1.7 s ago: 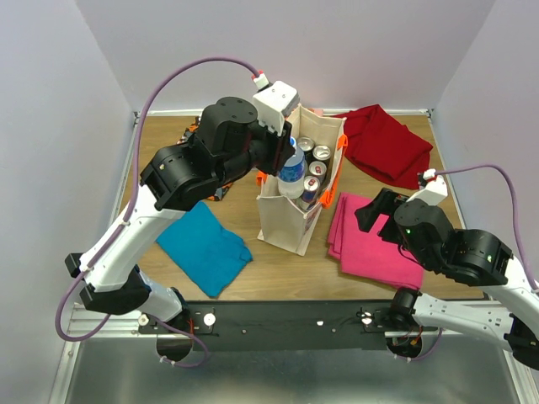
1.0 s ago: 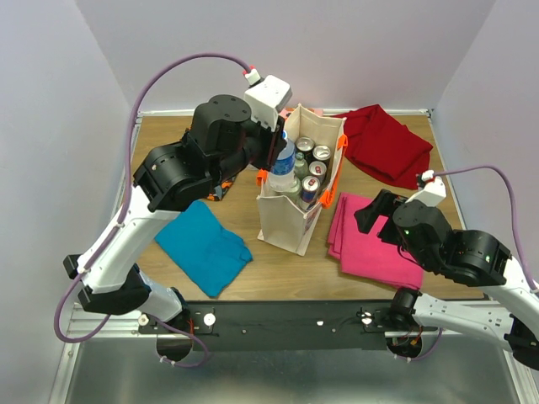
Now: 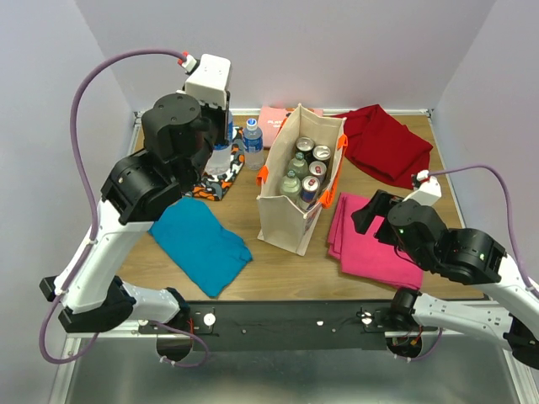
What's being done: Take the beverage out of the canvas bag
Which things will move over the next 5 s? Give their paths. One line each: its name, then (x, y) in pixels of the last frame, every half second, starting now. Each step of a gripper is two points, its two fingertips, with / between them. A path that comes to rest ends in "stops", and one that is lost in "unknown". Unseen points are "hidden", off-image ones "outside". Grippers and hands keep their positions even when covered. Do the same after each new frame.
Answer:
blue-label water bottle: (219, 143) (223, 148) (230, 153) (245, 160) (250, 162) stops
robot's left gripper: (212, 102)/(222, 104) (203, 116)/(212, 117) (226, 125)/(233, 126) (241, 138)/(248, 138) (253, 121)/(253, 121) (253, 129)/(260, 130) (248, 137)/(262, 138) (245, 143)/(259, 145) (247, 141)/(258, 143) (247, 140)/(256, 141) (252, 138)/(261, 140)
robot's right gripper: (354, 214)/(384, 222) (347, 212)/(378, 220) (345, 207)/(376, 215) (339, 206)/(371, 214) (340, 207)/(372, 214) (344, 209)/(376, 217) (346, 210)/(377, 218) stops

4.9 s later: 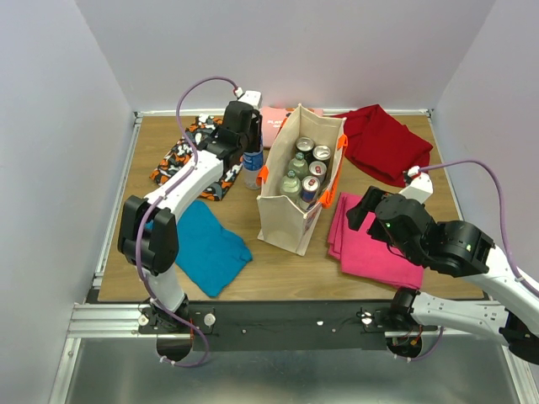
robot's left gripper: (250, 138)/(258, 139) (257, 138)/(265, 140) (256, 135)/(264, 138) (256, 136)/(265, 138) (247, 136)/(265, 140) (236, 129)/(263, 133) (230, 124)/(261, 132) (248, 144)/(277, 160) (261, 157)/(288, 174) (285, 145)/(308, 163) (290, 156)/(309, 170)
robot's right gripper: (349, 212)/(380, 221) (349, 212)/(380, 221) (349, 213)/(380, 222) (347, 213)/(378, 222) (348, 214)/(379, 223) (350, 214)/(380, 223) (325, 202)/(357, 207) (306, 198)/(338, 199) (321, 211)/(353, 211) (318, 210)/(351, 208) (319, 207)/(351, 205)

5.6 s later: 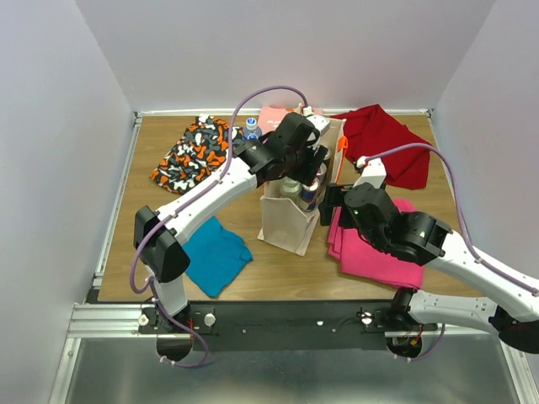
clear glass bottle with green cap: (290, 193) (290, 193) (290, 193) (290, 193) (290, 193) (290, 192) (291, 186) (291, 185) stops
robot's left gripper: (295, 166)/(315, 177) (283, 172)/(306, 181) (282, 171)/(303, 178) (283, 176)/(303, 183) (289, 178)/(295, 180) (289, 178)/(296, 180) (290, 170)/(297, 173) (289, 170)/(296, 173) (291, 163)/(298, 166) (291, 166)/(298, 170) (294, 169)/(300, 173)
robot's right gripper: (321, 205)/(353, 203) (323, 204)/(355, 202) (323, 204)/(355, 202) (324, 204)/(356, 202) (324, 204)/(356, 202) (325, 203)/(357, 201) (328, 202)/(360, 201) (330, 202)/(363, 201) (331, 201)/(364, 201) (334, 202)/(366, 202) (339, 206)/(371, 207)

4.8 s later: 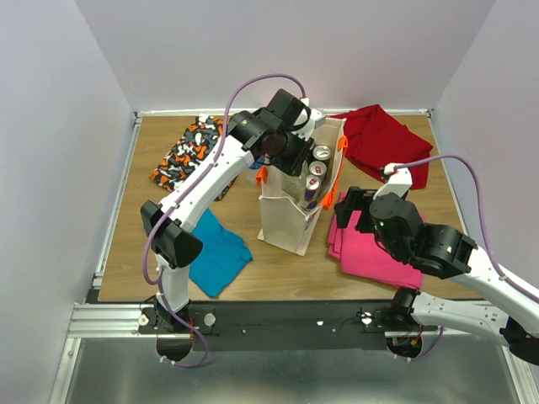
clear glass bottle with green cap: (293, 183) (291, 179) (291, 178) (289, 173) (287, 166) (286, 156) (276, 147) (264, 139) (244, 143) (230, 154) (230, 161)
robot's left gripper: (293, 169)/(299, 173) (291, 165)/(296, 170) (288, 165)/(293, 170) (285, 155)/(291, 160) (282, 144)/(289, 148) (278, 135)/(285, 139) (271, 126)/(278, 130) (257, 119)/(265, 123) (235, 120)/(244, 123) (224, 137)/(232, 139) (225, 146)/(233, 148)
robot's right gripper: (337, 205)/(369, 205) (344, 207)/(376, 208) (348, 207)/(379, 209) (349, 209)/(381, 212) (350, 213)/(382, 215) (346, 215)/(378, 217) stops

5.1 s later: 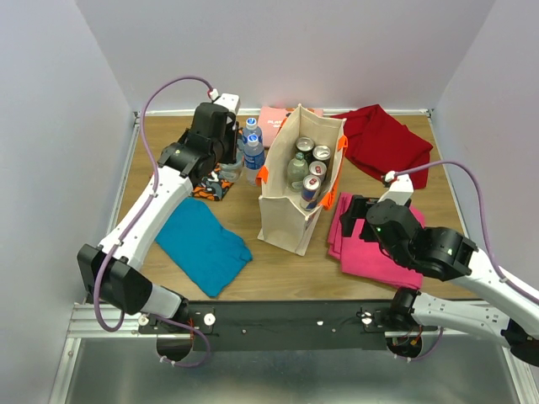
clear glass bottle with green cap: (231, 162) (234, 161) (235, 172) stops
robot's left gripper: (226, 147)/(234, 148) (227, 148)/(235, 149) (230, 158)/(238, 159) (233, 161)/(240, 162) (233, 160)/(240, 161) (228, 153)/(248, 155) (225, 151)/(246, 153) (218, 146)/(246, 148) (222, 133)/(251, 137) (241, 135)/(269, 145) (268, 146)/(295, 161)
robot's right gripper: (342, 216)/(374, 217) (342, 215)/(373, 216) (340, 214)/(372, 216) (340, 214)/(372, 216) (341, 213)/(373, 216) (342, 213)/(373, 216) (343, 213)/(375, 216) (343, 214)/(373, 219) (349, 215)/(376, 222) (332, 212)/(360, 219) (324, 198)/(354, 203)

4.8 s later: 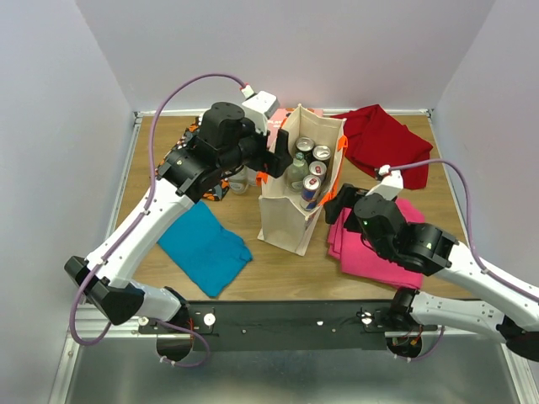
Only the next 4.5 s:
robot's left gripper: (265, 145)/(292, 159) (273, 150)/(300, 165) (283, 156)/(308, 173) (293, 164)/(317, 180) (302, 172)/(324, 186) (295, 188)/(317, 200) (305, 169)/(329, 180) (305, 175)/(329, 187) (301, 175)/(326, 186) (296, 177)/(320, 188)
robot's right gripper: (327, 203)/(356, 208) (324, 184)/(354, 191) (321, 197)/(348, 202) (324, 202)/(351, 206) (324, 202)/(351, 204) (323, 207)/(350, 206) (324, 214)/(351, 209) (327, 214)/(354, 211) (340, 208)/(368, 205) (347, 208)/(375, 206)

